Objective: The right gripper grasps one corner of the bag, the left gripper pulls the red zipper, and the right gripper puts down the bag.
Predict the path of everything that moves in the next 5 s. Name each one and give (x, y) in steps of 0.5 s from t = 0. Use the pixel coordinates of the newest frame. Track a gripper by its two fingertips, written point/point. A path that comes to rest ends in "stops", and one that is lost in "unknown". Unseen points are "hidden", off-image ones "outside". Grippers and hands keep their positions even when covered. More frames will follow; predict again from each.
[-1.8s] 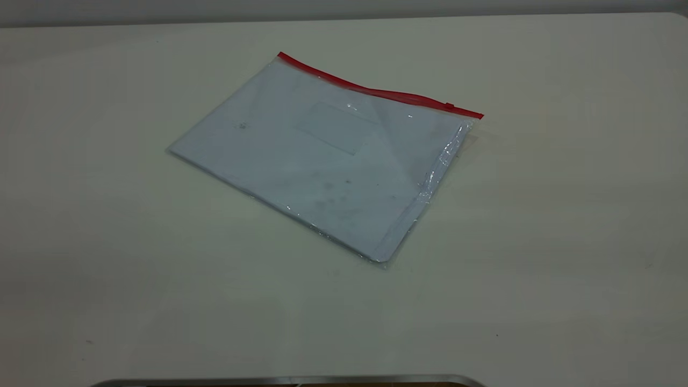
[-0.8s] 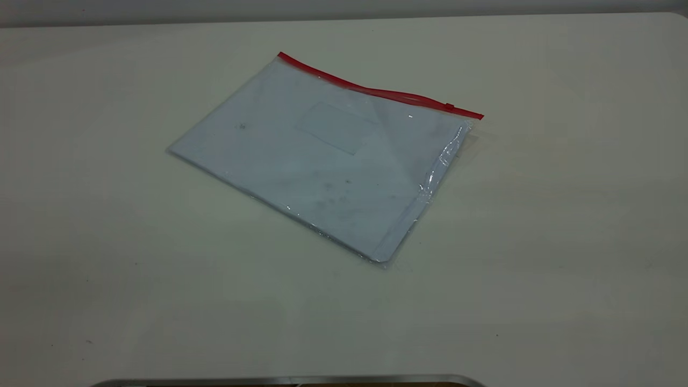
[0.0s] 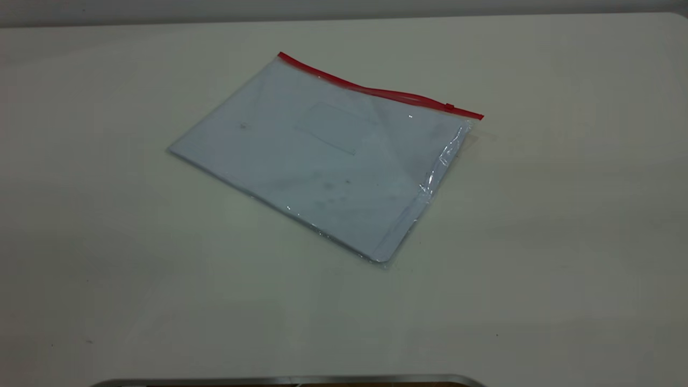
clear plastic bag with red zipper: (327, 153) (327, 153) (327, 153) (327, 153) (327, 152) (330, 158) (335, 166) (336, 171) (295, 162) stops
robot's left gripper: outside outside outside outside outside outside outside outside outside (330, 27)/(344, 30) (360, 35)/(375, 39)
robot's right gripper: outside outside (550, 67)/(588, 77) (474, 119)/(501, 128) (441, 122)/(463, 131) (426, 130)/(432, 133) (419, 131)/(420, 131) (422, 96)/(423, 96) (374, 86)/(375, 86) stops

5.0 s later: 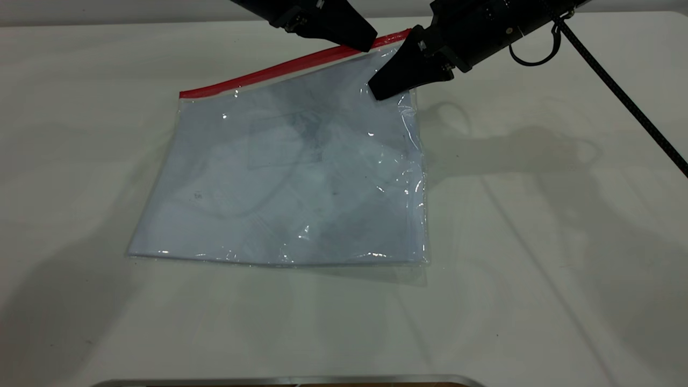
clear plastic bag with red zipper: (296, 162) (296, 162) (296, 162) (297, 161) (296, 160) (294, 156) (295, 154) (302, 151) (317, 147) (331, 141) (337, 134)
robot's left gripper: (360, 35)/(376, 40) (364, 32)/(378, 34) (375, 43)/(385, 45) (379, 40)/(381, 40) (375, 38)/(377, 39) (361, 33)/(363, 33) (357, 30)/(359, 31) (344, 27)/(346, 28) (329, 37)/(331, 38) (285, 62)/(287, 64) (244, 102)/(246, 105)
robot's right gripper: (375, 86)/(376, 86) (375, 86)/(376, 86) (376, 86)/(377, 86) (376, 86)/(377, 86) (375, 84)/(376, 84) (368, 72)/(369, 72) (367, 64)/(368, 64) (367, 55)/(368, 56) (372, 47)/(373, 47) (383, 24)/(384, 24) (384, 16)/(385, 16)

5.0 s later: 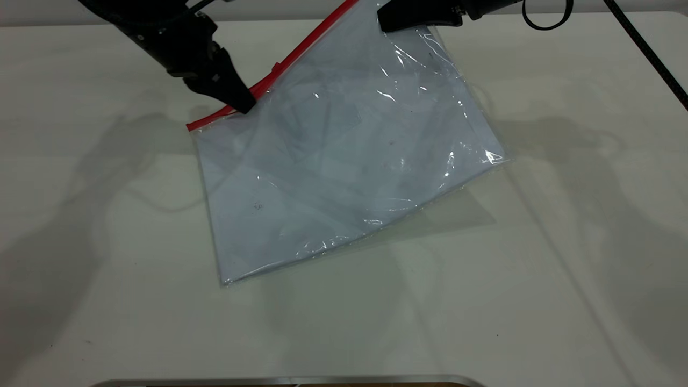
robot's left gripper: (246, 102)/(249, 104) (215, 105)/(218, 108) (200, 109)/(204, 111) (241, 38)/(254, 42) (290, 44)/(304, 53) (287, 56)/(296, 63) (289, 60)/(293, 63) (282, 69)/(283, 70) (251, 83)/(253, 84) (205, 102)/(206, 103) (184, 117)/(185, 118)
robot's right gripper: (384, 16)/(385, 16) (384, 15)/(385, 15) (384, 14)/(385, 14) (384, 14)/(385, 14) (383, 14)/(384, 15) (383, 15)/(384, 15) (383, 15)/(384, 15) (382, 12)/(383, 12) (380, 6)/(381, 6) (379, 0)/(380, 1) outside/(379, 0)

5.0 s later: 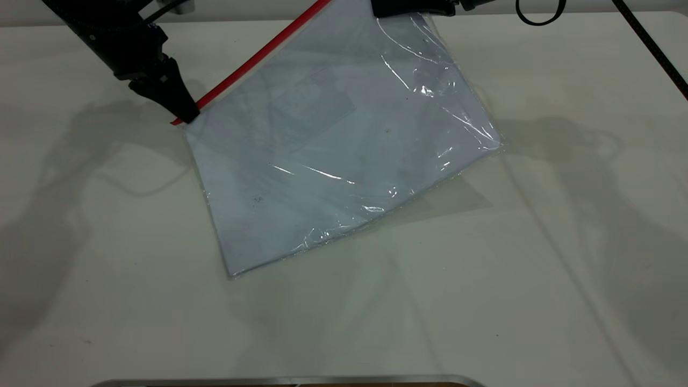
clear plastic bag with red zipper: (332, 121) (351, 130) (366, 149) stops
robot's left gripper: (186, 115)/(187, 117) (190, 105)/(195, 107) outside outside outside outside outside outside outside outside outside
robot's right gripper: outside/(379, 0) (385, 7)/(387, 7) (455, 32)/(474, 25) outside outside outside outside outside outside outside outside

